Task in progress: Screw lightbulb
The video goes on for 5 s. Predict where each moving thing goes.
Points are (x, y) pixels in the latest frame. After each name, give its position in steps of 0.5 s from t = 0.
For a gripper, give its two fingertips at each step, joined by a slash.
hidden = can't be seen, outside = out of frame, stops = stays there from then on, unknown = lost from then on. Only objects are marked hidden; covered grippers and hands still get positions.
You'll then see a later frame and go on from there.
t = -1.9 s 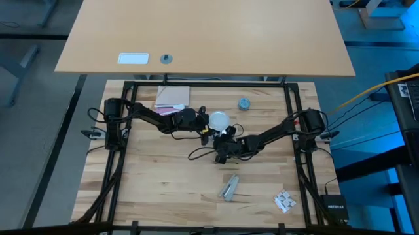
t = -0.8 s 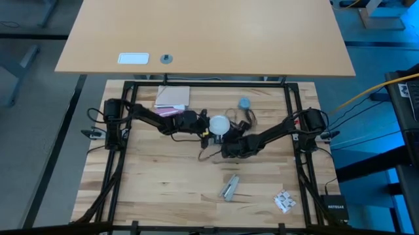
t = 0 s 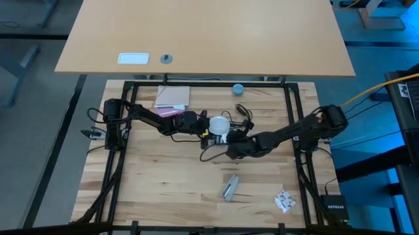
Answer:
robot's right gripper: (231, 132)/(231, 132) (229, 143)/(229, 142) (218, 153)/(218, 146) (219, 149)/(219, 145) (222, 146)/(222, 144) (226, 142)/(226, 142) (229, 134)/(229, 134) (232, 135)/(232, 135) (244, 133)/(244, 133) (247, 146)/(247, 145) (238, 148)/(239, 143)

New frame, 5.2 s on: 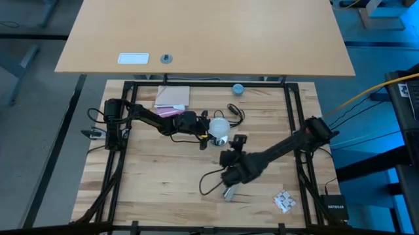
black bundled power cord: (232, 115) (232, 115) (232, 115) (232, 115) (232, 115) (229, 114) (220, 115) (207, 123) (195, 131) (187, 136) (187, 136)
robot's right gripper: (229, 149)/(230, 141) (250, 136)/(250, 131) (245, 135)/(248, 131) (224, 144)/(226, 139) (217, 146)/(218, 141) (222, 143)/(224, 140) (226, 137)/(227, 135) (226, 135)/(227, 133) (221, 147)/(221, 144) (222, 149)/(222, 146) (223, 146)/(224, 143)

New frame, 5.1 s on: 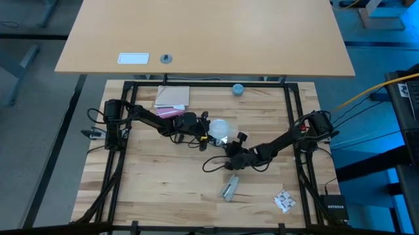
white light bulb: (219, 130) (219, 130) (219, 130) (219, 128) (219, 124) (218, 119) stops
white lamp socket base: (219, 139) (219, 139) (219, 139) (219, 138) (218, 134) (217, 130) stops
robot's left gripper: (220, 132)/(220, 138) (220, 132)/(220, 139) (220, 132)/(220, 138) (220, 127)/(221, 133) (219, 121)/(220, 127) (219, 121)/(220, 126) (219, 121)/(220, 127) (219, 122)/(220, 127) (219, 124)/(220, 129) (219, 123)/(220, 129) (218, 119)/(219, 125)
robot's right gripper: (224, 144)/(225, 142) (229, 138)/(230, 136) (220, 150)/(220, 148) (213, 161)/(214, 158) (214, 159)/(215, 151) (217, 146)/(218, 140) (220, 138)/(220, 134) (222, 134)/(223, 132) (223, 131)/(224, 129) (222, 134)/(223, 133) (236, 142)/(236, 140)

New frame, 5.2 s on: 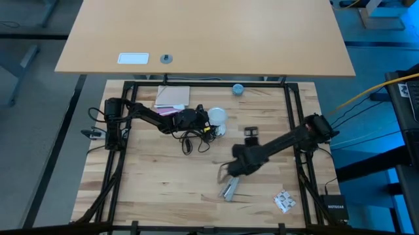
black bundled power cord: (193, 142) (193, 142) (193, 142) (193, 142) (193, 142) (193, 142) (194, 146) (196, 151) (208, 153) (217, 152) (225, 149)
robot's right gripper: (249, 141)/(249, 139) (261, 138)/(261, 136) (248, 143)/(249, 142) (235, 143)/(237, 141) (220, 143)/(223, 136) (212, 141)/(215, 135) (207, 141)/(210, 136) (209, 143)/(210, 142) (215, 145)/(215, 145) (228, 140)/(228, 140) (230, 134)/(230, 134)

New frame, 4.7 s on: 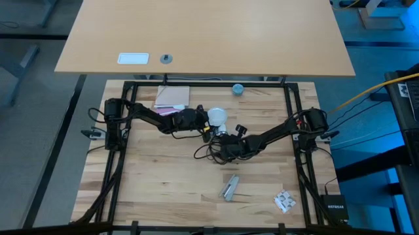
black bundled power cord: (221, 151) (226, 147) (229, 139) (230, 135) (231, 136) (229, 142) (229, 144) (231, 139) (239, 123) (240, 123) (242, 125)
robot's right gripper: (229, 138)/(229, 138) (231, 132)/(231, 131) (233, 125)/(233, 124) (234, 121)/(234, 121) (232, 125)/(235, 121) (236, 124)/(238, 120) (228, 143)/(229, 138) (214, 155)/(214, 150) (225, 138)/(228, 134) (226, 135)/(228, 131) (240, 120)/(242, 115)

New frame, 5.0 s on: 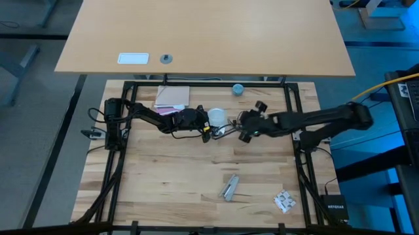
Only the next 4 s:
black bundled power cord: (242, 125) (241, 131) (243, 133) (244, 133) (244, 133) (245, 133) (246, 131) (246, 128) (246, 123)
robot's right gripper: (240, 120)/(242, 115) (240, 130)/(241, 124) (218, 146)/(219, 140) (216, 140)/(217, 135) (218, 136)/(218, 133) (220, 133)/(220, 133) (223, 132)/(223, 132) (225, 130)/(225, 130) (229, 126)/(229, 126)

